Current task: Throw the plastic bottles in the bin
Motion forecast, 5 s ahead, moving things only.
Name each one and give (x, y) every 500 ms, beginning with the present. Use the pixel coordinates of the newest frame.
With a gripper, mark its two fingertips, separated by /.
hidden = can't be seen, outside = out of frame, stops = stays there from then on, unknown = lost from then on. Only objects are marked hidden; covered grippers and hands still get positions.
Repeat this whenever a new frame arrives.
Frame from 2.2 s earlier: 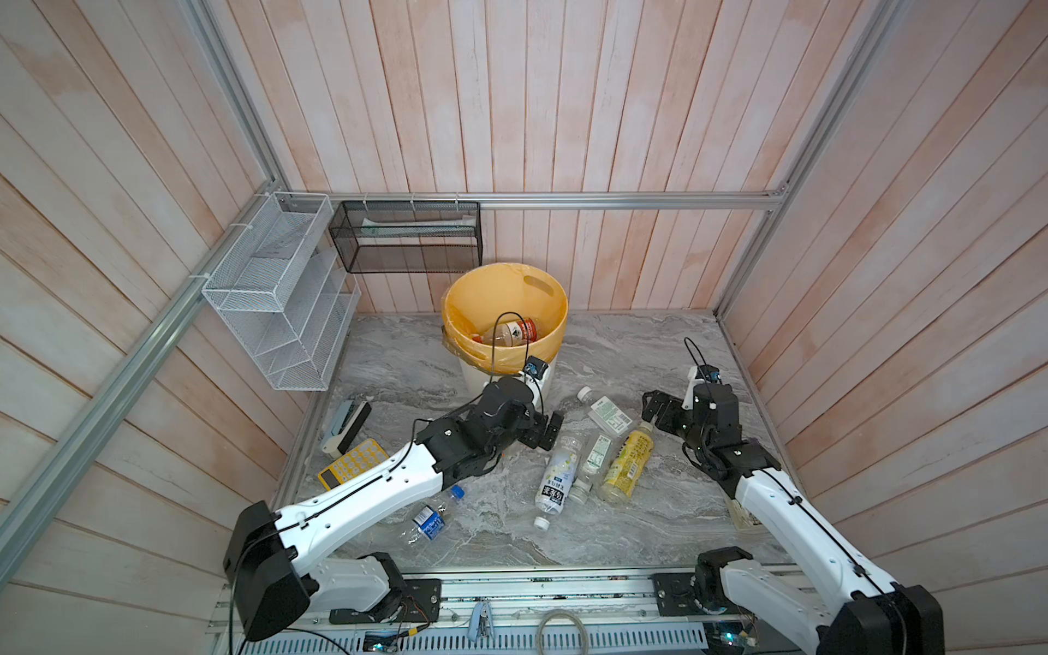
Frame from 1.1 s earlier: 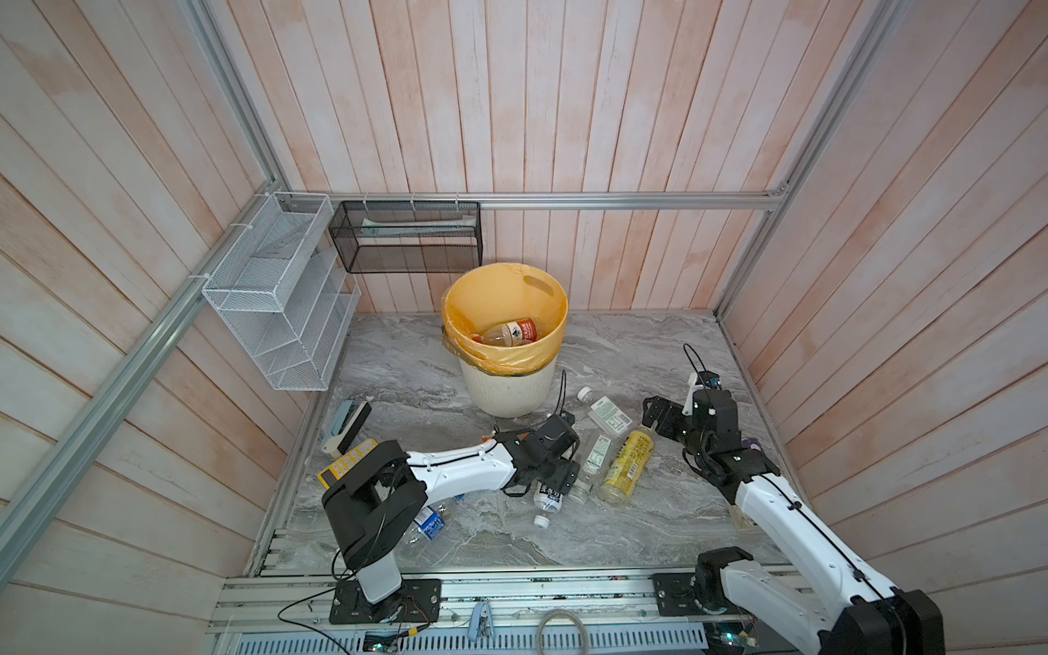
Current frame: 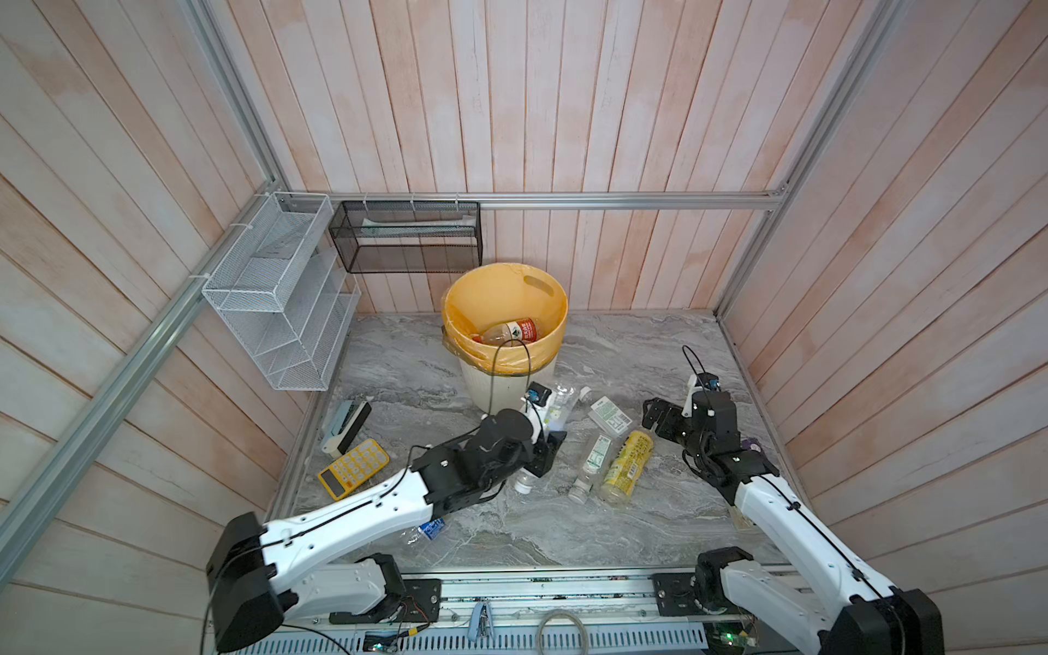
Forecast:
clear bottle with white label: (545, 436) (456, 334) (475, 273) (491, 321) stops
orange-capped bottle: hidden (498, 444) (498, 444) (498, 444) (498, 444) (498, 444) (498, 444) (495, 440) (496, 440) (515, 427) (488, 373)
left gripper: (563, 434)/(532, 424) (488, 346)/(434, 346) (498, 271)/(449, 267) (511, 291)/(458, 287) (512, 353)/(469, 347) (513, 402)/(481, 388) (514, 445)/(494, 424) (513, 455)/(495, 431) (509, 457)/(494, 433) (523, 442)/(501, 423) (503, 388)/(467, 376)

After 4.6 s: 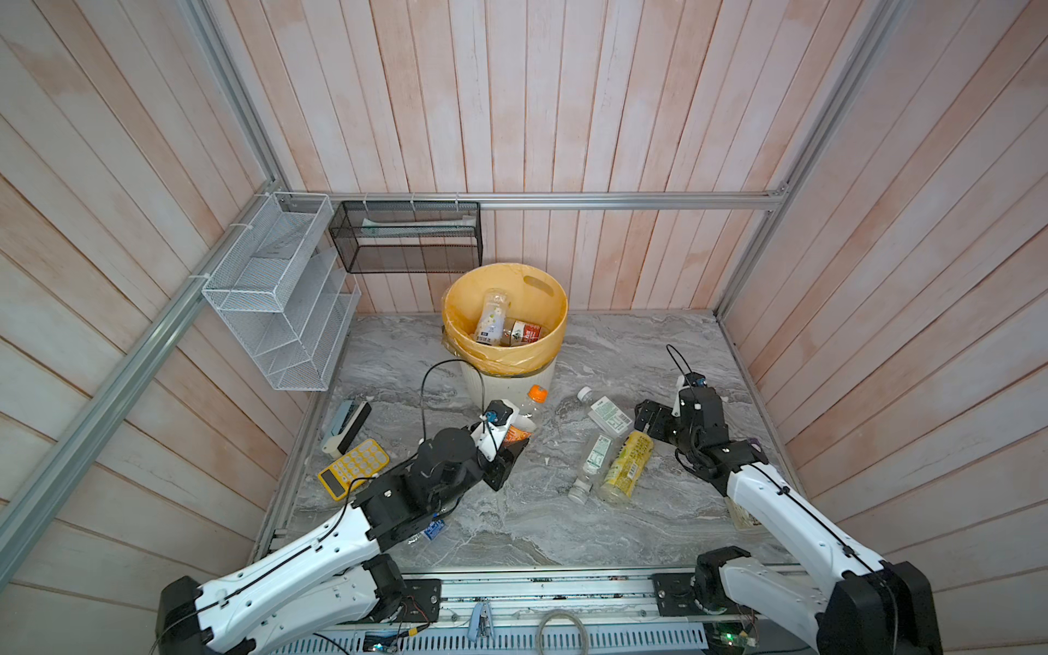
orange-capped bottle: (519, 424) (480, 360) (510, 339) (534, 323) stops
yellow-label bottle: (627, 463) (627, 463) (627, 463) (627, 463) (631, 464) (652, 452) (693, 368) (586, 269) (519, 297) (509, 321) (509, 321)
left gripper: (526, 439)/(503, 421) (498, 375)/(458, 365) (519, 348)/(477, 337) (533, 335)/(490, 324) (521, 373)/(480, 362) (504, 388)/(464, 382) (491, 407)/(454, 403) (490, 419)/(456, 414) stops
right gripper: (635, 426)/(639, 404) (637, 426)/(640, 403) (639, 430)/(643, 408) (637, 439)/(644, 418) (625, 463)/(641, 444) (640, 456)/(661, 443) (680, 391)/(692, 362) (590, 300)/(581, 262) (567, 295)/(554, 256) (593, 362)/(588, 332) (586, 428)/(596, 406)

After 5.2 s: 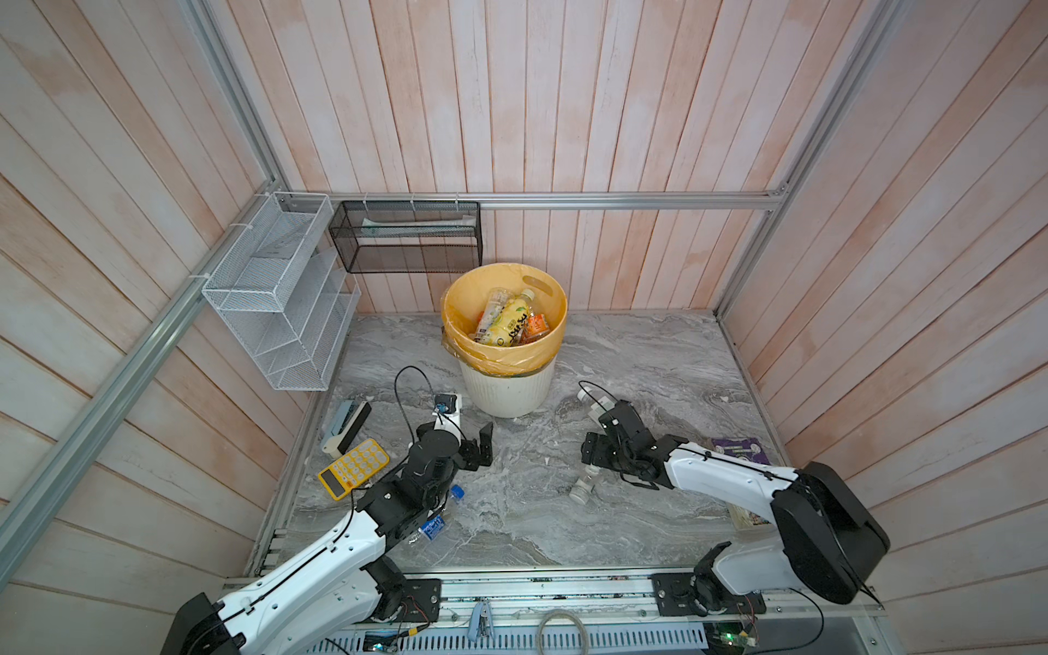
clear bottle with green neck ring: (593, 463) (594, 467) (608, 432) (675, 313) (509, 309) (529, 324) stops
square clear bottle with white cap: (606, 413) (606, 413) (606, 413) (606, 413) (606, 413) (606, 413) (606, 413) (604, 413) (603, 410) (625, 342) (563, 256)
right gripper: (583, 458)/(599, 440) (583, 455)/(603, 447) (598, 427)/(617, 414) (673, 327)/(675, 283) (519, 293)/(506, 262) (589, 295)/(581, 255) (598, 371)/(595, 343) (597, 411)/(603, 391) (593, 420)/(613, 409) (611, 357)/(635, 349) (563, 294)/(548, 256)

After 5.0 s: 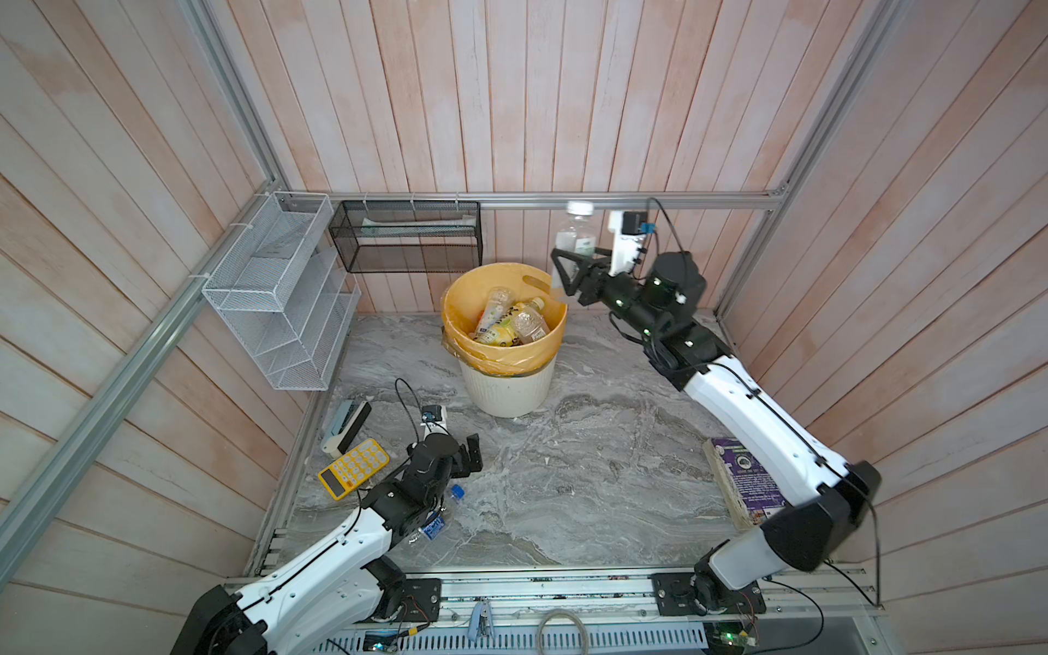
square clear bottle with white cap: (573, 249) (468, 318) stops
blue-label bottle with blue cap: (429, 521) (429, 521) (429, 521) (429, 521) (429, 521) (429, 521) (428, 521) (430, 524) (478, 486) (562, 401) (543, 346)
left gripper: (477, 436)/(444, 427) (474, 439)/(442, 431) (476, 449)/(445, 438) (473, 454)/(445, 440) (446, 420)/(418, 409) (421, 393)/(397, 390) (424, 386)/(400, 386) (425, 385)/(401, 385) (427, 387)/(403, 386) (434, 399)/(408, 397) (441, 401)/(415, 401)
right gripper: (568, 291)/(553, 252) (538, 319)/(525, 288) (591, 340)/(581, 302) (593, 405)/(580, 375) (554, 462)/(528, 435) (472, 513)/(455, 488) (440, 528)/(426, 507) (439, 533)/(426, 513) (486, 501)/(473, 477) (554, 413)/(574, 400) (551, 365)/(562, 344)

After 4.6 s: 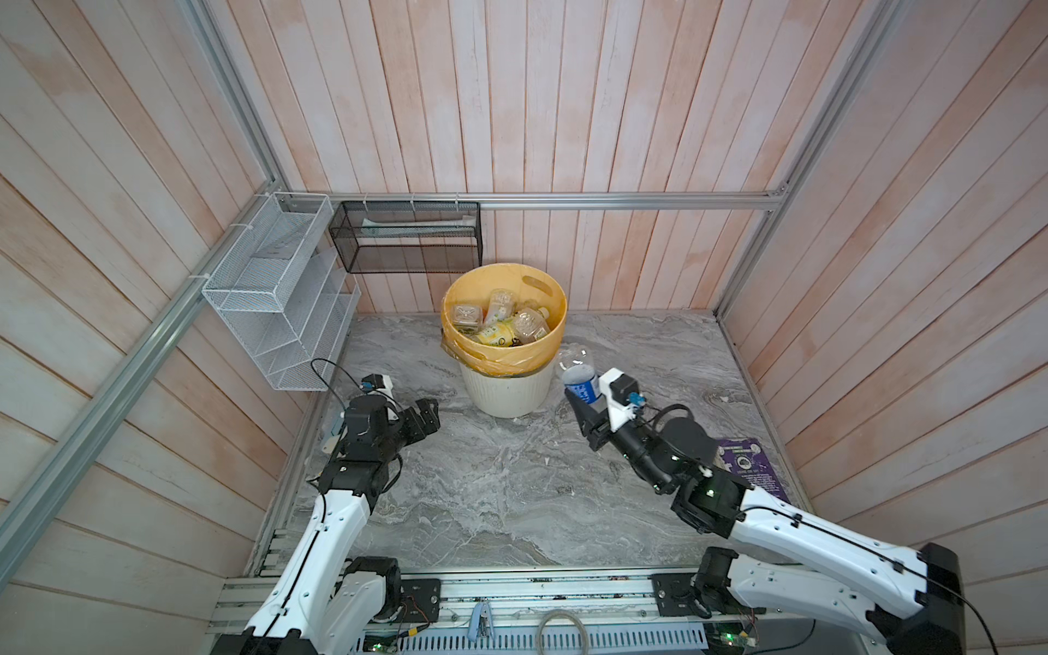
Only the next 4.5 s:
blue-label bottle with blue cap: (580, 382) (534, 337) (488, 293) (493, 301) stops
left gripper: (436, 401)/(409, 400) (443, 401)/(416, 401) (450, 401)/(424, 403) (448, 401)/(422, 402) (438, 399)/(407, 398) (423, 400)/(386, 400) (410, 393)/(364, 403) (413, 394)/(368, 402) (425, 390)/(381, 395) (427, 391)/(383, 395)
right gripper: (568, 393)/(596, 383) (547, 358)/(553, 335) (525, 323)/(510, 286) (600, 328)/(594, 285) (656, 404)/(664, 370) (668, 434)/(677, 403) (658, 427)/(664, 396) stops

